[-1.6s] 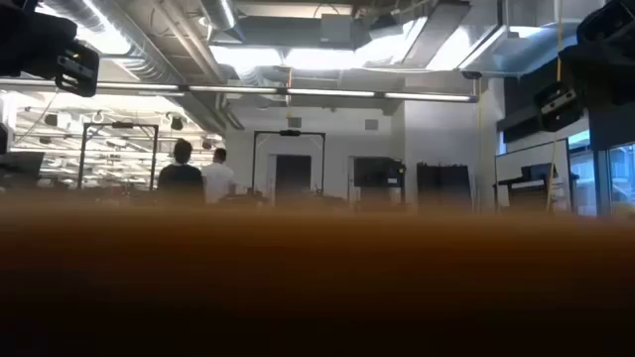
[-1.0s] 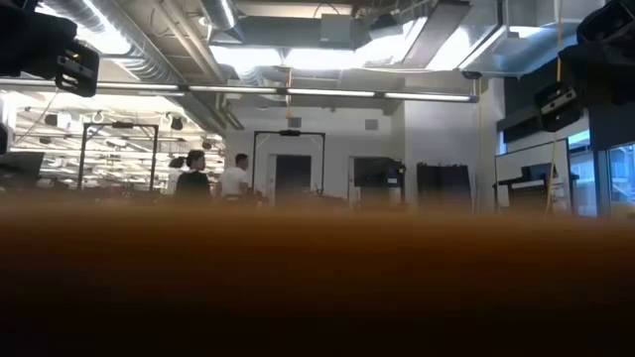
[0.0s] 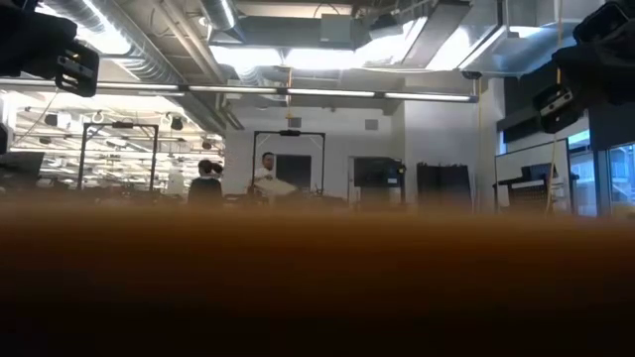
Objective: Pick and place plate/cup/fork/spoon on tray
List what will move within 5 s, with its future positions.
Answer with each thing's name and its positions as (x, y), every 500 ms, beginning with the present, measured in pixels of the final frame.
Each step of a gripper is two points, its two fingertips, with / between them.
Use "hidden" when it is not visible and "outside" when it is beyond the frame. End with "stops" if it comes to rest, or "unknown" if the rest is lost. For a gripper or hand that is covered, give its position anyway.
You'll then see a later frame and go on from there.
robot's left gripper: (64, 26)/(64, 26) (64, 26)/(64, 26) (64, 26)/(64, 26) (87, 35)/(87, 35) (117, 8)/(117, 8) outside outside outside stops
robot's right gripper: (558, 53)/(554, 56) (540, 35)/(539, 35) (545, 15)/(545, 15) outside outside (503, 35)/(503, 40) (438, 74)/(439, 86) (374, 131)/(378, 143) (360, 167)/(365, 177) (363, 162)/(370, 166) (383, 126)/(379, 137)

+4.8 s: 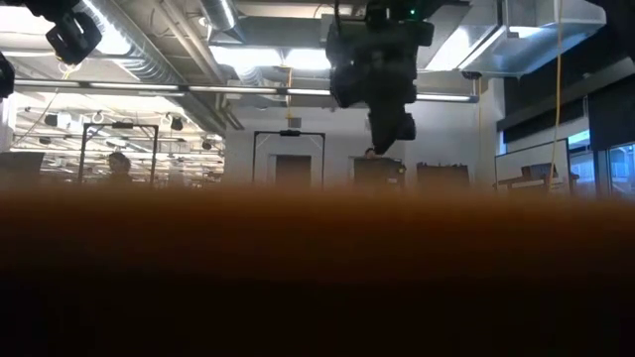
orange plate: (317, 288) (317, 285) (317, 283) (317, 281) (317, 278) (317, 278) (317, 198) (317, 178) (256, 206) (206, 138) (209, 180)
robot's right gripper: (377, 144)/(379, 152) (365, 142)/(360, 155) (363, 153)/(356, 166) (339, 171)/(338, 182) (340, 179)/(340, 188) (336, 208)/(336, 214) (347, 251)/(345, 257) (325, 247)/(325, 247) (298, 157)/(299, 158) (268, 135)/(268, 136) (271, 176)/(272, 176)

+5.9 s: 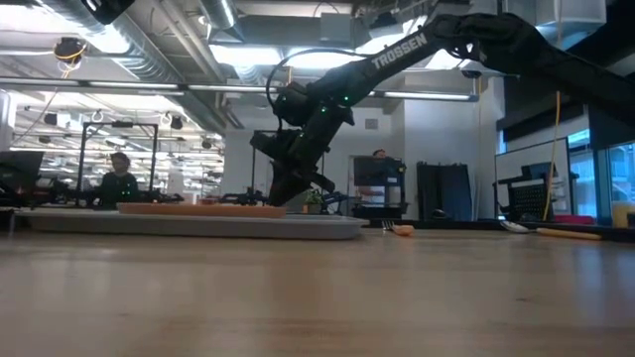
robot's left gripper: outside (127, 1)/(127, 1) (120, 83)/(120, 83) (118, 89)/(118, 89) (121, 87)/(121, 87) (121, 88)/(121, 88) (121, 88)/(121, 88) (121, 88)/(121, 88) (123, 88)/(123, 88) (128, 94)/(128, 94) (132, 98)/(132, 98)
robot's right gripper: (269, 204)/(273, 206) (283, 169)/(287, 171) (304, 171)/(304, 171) (331, 235)/(331, 235) (336, 169)/(336, 169) (356, 142)/(356, 142) (369, 89)/(370, 89) (381, 70)/(381, 70) (400, 119)/(400, 119) (393, 150)/(396, 151) (393, 163)/(400, 166)

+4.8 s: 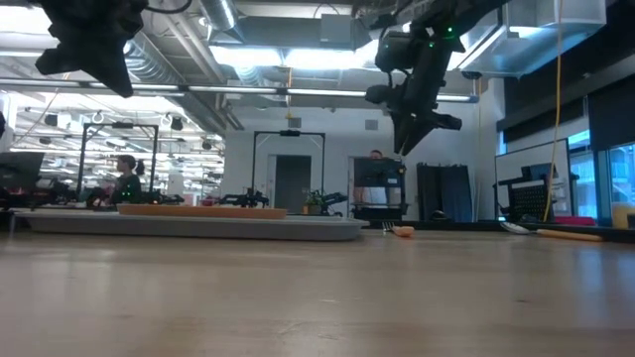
fork with orange handle: (399, 230) (399, 230) (399, 230) (399, 230) (399, 230) (400, 230) (406, 230) (405, 222) (398, 209) (392, 195) (349, 202)
robot's right gripper: (395, 154)/(402, 156) (390, 185)/(397, 187) (387, 209)/(395, 210) (389, 220)/(397, 221) (389, 220)/(397, 220) (390, 228)/(399, 229) (394, 237)/(400, 237) (395, 236)/(398, 236) (383, 223)/(385, 223) (374, 195)/(375, 195) (319, 171)/(321, 172)

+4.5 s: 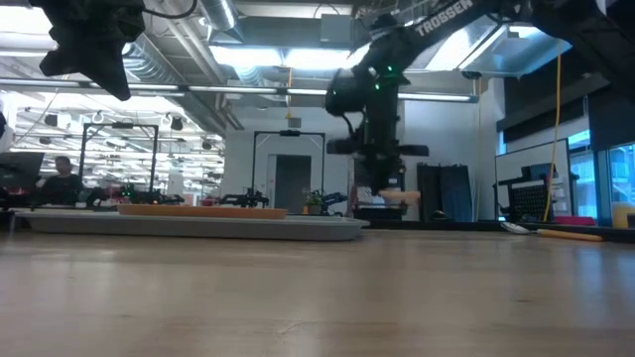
fork with orange handle: (392, 195) (349, 202) (307, 208) (304, 217) (303, 221) (302, 220) hidden hidden hidden hidden hidden
robot's right gripper: (374, 195)/(375, 195) (319, 171)/(321, 172) (298, 202)/(300, 202) (298, 220)/(301, 220) (298, 219)/(303, 221) (296, 218)/(300, 219) (294, 217)/(303, 220) (321, 190)/(325, 190) (337, 218)/(337, 218) (327, 229)/(327, 229) (322, 226)/(322, 226)

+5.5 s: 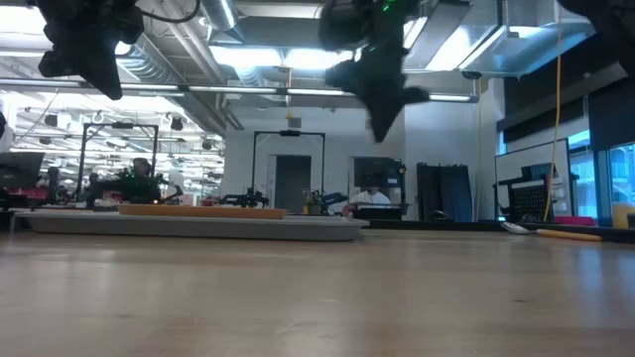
robot's left gripper: (119, 99)/(119, 99) (154, 87)/(154, 87) (178, 81)/(178, 81) (179, 87)/(179, 87) (179, 87)/(179, 87) (179, 87)/(179, 87) (179, 86)/(179, 86) stops
robot's right gripper: (380, 141)/(380, 141) (453, 137)/(453, 137) (531, 177)/(533, 176) (506, 196)/(510, 195) (505, 200)/(505, 200) (524, 150)/(524, 150) (605, 71)/(605, 71) outside outside outside outside

